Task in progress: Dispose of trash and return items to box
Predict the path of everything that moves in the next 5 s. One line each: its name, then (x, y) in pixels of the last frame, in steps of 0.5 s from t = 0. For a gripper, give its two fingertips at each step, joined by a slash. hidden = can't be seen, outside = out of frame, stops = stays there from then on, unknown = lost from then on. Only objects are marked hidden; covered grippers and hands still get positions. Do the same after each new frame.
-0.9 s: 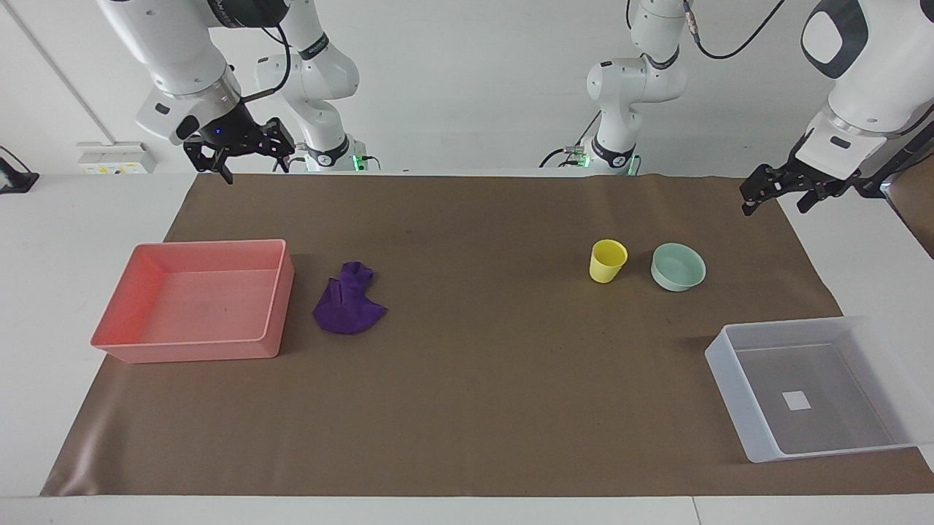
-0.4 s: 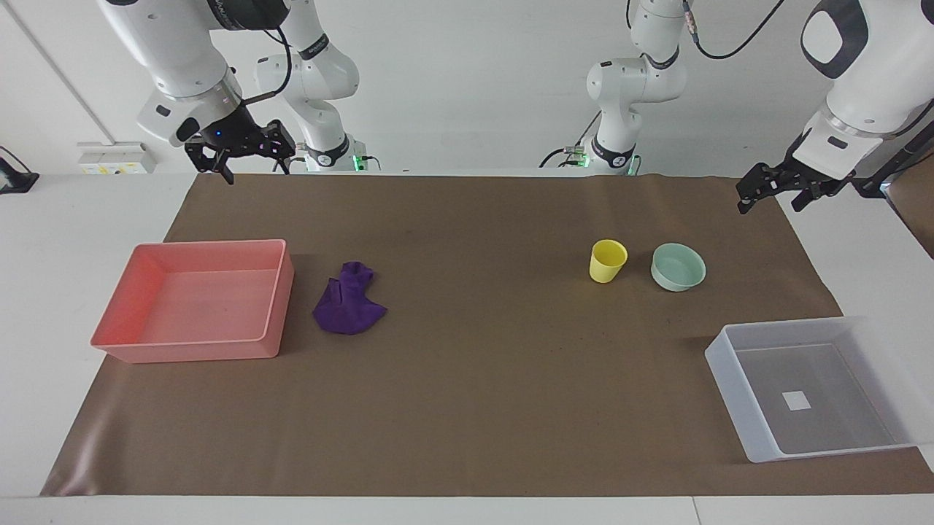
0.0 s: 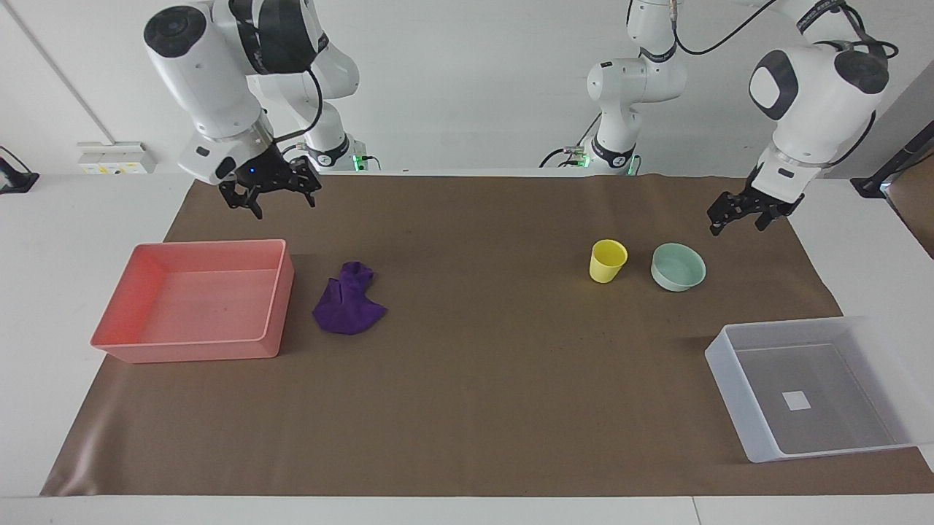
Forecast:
purple cloth: (349, 300) (349, 300) (349, 300) (350, 299) (328, 281) (257, 272) (223, 279) (231, 290) (236, 296) stops
pale green bowl: (677, 267) (677, 267) (677, 267) (670, 260) (729, 224) (794, 322) (816, 387) (808, 400) stops
robot's left gripper: (716, 234)/(758, 229) (681, 252)/(716, 247) (673, 267)/(701, 262) (686, 265)/(689, 265) (746, 227)/(750, 226) (821, 307)/(824, 306) (835, 388)/(837, 386) (825, 400)/(847, 389) (823, 349)/(860, 335) (655, 256)/(693, 246) (603, 254)/(637, 245)
robot's right gripper: (264, 218)/(312, 207) (312, 289)/(353, 278) (334, 309)/(361, 301) (345, 306)/(350, 305) (322, 283)/(327, 282) (241, 272)/(246, 271) (203, 279)/(208, 279) (223, 295)/(228, 294) (212, 293)/(244, 288) (248, 276)/(293, 269) (260, 255)/(306, 247)

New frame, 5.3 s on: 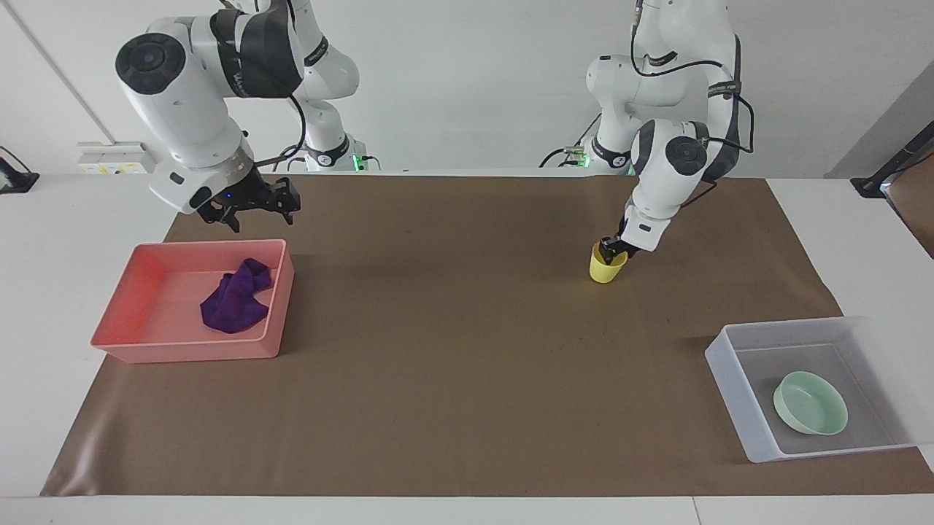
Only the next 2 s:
yellow cup: (607, 261) (629, 278) (757, 311) (821, 389) (816, 398)
robot's left gripper: (606, 264)/(627, 258) (641, 278)/(642, 277) (773, 307)/(774, 306) (829, 383)/(830, 382) (819, 396)/(840, 382)
robot's right gripper: (238, 226)/(287, 219) (235, 200)/(286, 193) (235, 198)/(286, 191) (229, 181)/(281, 174) (234, 174)/(286, 166)

